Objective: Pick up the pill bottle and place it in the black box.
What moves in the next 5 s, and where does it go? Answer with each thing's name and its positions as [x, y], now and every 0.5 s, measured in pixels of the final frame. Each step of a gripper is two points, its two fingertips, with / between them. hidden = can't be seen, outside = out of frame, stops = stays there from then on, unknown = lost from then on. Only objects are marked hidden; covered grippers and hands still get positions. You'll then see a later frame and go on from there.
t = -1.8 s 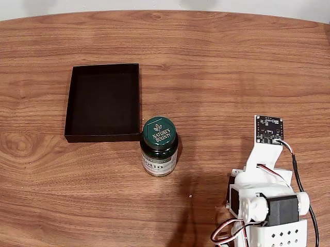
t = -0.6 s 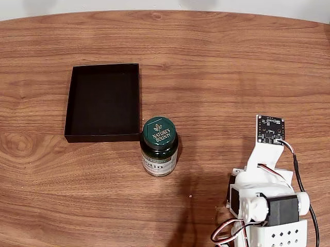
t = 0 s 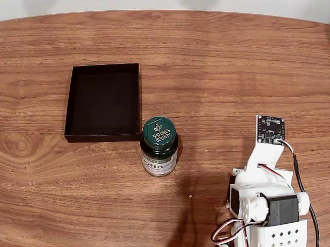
gripper: [253, 121]/[253, 121] [253, 121]/[253, 121] [253, 121]/[253, 121] [237, 125]/[237, 125] [229, 129]/[229, 129] [212, 134]/[212, 134] [186, 140]/[188, 146] [184, 137]/[191, 164] [188, 115]/[191, 156] [190, 90]/[187, 130] [188, 79]/[183, 114]

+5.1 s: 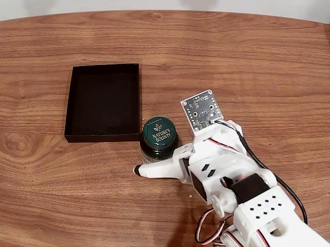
green pill bottle: [159, 147] [159, 146] [159, 145] [159, 144] [160, 142] [162, 138] [165, 134] [163, 122] [158, 109] [144, 97] [129, 84]
gripper: [188, 77]/[183, 112] [179, 75]/[177, 106] [175, 70]/[174, 97] [172, 76]/[173, 101] [171, 84]/[174, 108] [170, 79]/[174, 99] [170, 78]/[173, 91] [170, 73]/[172, 86] [162, 48]/[164, 63] [139, 21]/[141, 38] [131, 29]/[131, 45]

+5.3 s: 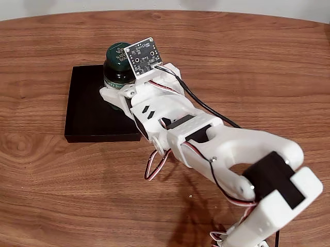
green pill bottle: [121, 77] [117, 80] [113, 82] [109, 84] stops
gripper: [128, 25]/[127, 40] [123, 37]/[121, 51] [122, 39]/[119, 52] [118, 43]/[116, 55] [118, 46]/[117, 60] [119, 54]/[120, 76] [139, 49]/[140, 74] [169, 49]/[169, 75] [192, 52]/[190, 78] [206, 64]/[204, 90] [208, 81]/[210, 107]

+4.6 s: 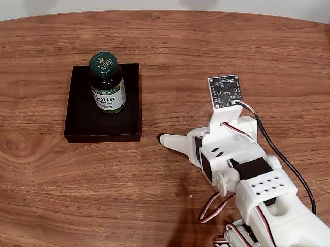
gripper: [207, 65]/[206, 91] [208, 84]/[212, 110] [211, 98]/[216, 123] [218, 116]/[224, 133] [223, 125]/[223, 128] [226, 129]/[226, 129] [226, 128]/[226, 128] [228, 125]/[228, 125] stops

